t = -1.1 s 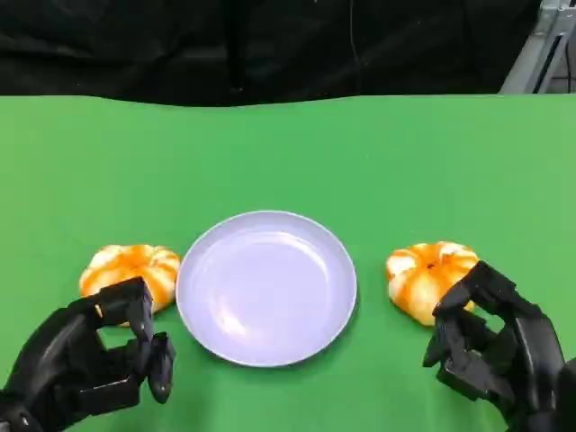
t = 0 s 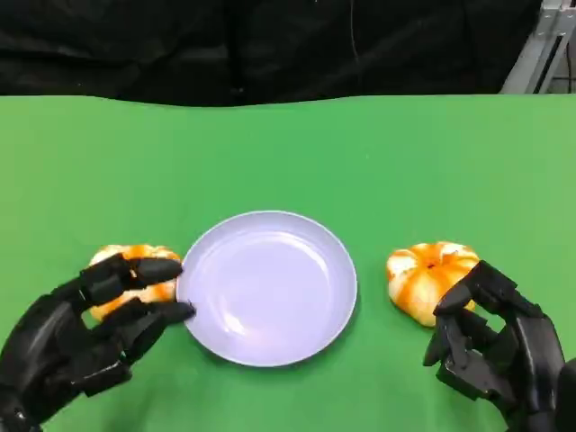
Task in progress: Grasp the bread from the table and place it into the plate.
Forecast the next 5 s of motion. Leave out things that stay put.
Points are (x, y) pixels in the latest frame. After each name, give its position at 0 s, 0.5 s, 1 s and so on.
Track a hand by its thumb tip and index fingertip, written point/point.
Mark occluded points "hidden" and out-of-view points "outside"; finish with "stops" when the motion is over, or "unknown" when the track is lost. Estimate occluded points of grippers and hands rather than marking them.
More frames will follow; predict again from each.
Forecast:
orange-striped bread bun: (131, 283) (129, 283) (128, 283) (130, 283) (133, 283) (129, 270) (122, 254) (152, 239) (223, 240) (256, 257) (263, 260)
left robot hand: (193, 311)/(180, 268) (152, 313)/(149, 217) (145, 312)/(153, 209) (138, 317)/(156, 228) (138, 321)/(152, 252) (133, 306)/(144, 245) (127, 287)/(134, 232) (154, 269)/(163, 217) (216, 271)/(235, 219) (245, 289)/(268, 233) (253, 297)/(272, 226)

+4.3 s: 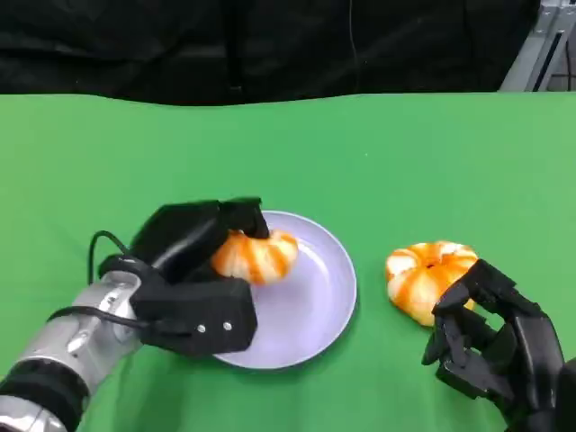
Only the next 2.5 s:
orange-striped bread bun: (254, 256) (261, 259) (267, 262) stops
lavender plate: (267, 290) (267, 284) (267, 278) stops
left robot hand: (241, 286)/(266, 236) (249, 294)/(271, 229) (258, 301)/(275, 222) (234, 323)/(241, 245) (188, 356)/(183, 288) (143, 388)/(125, 331)

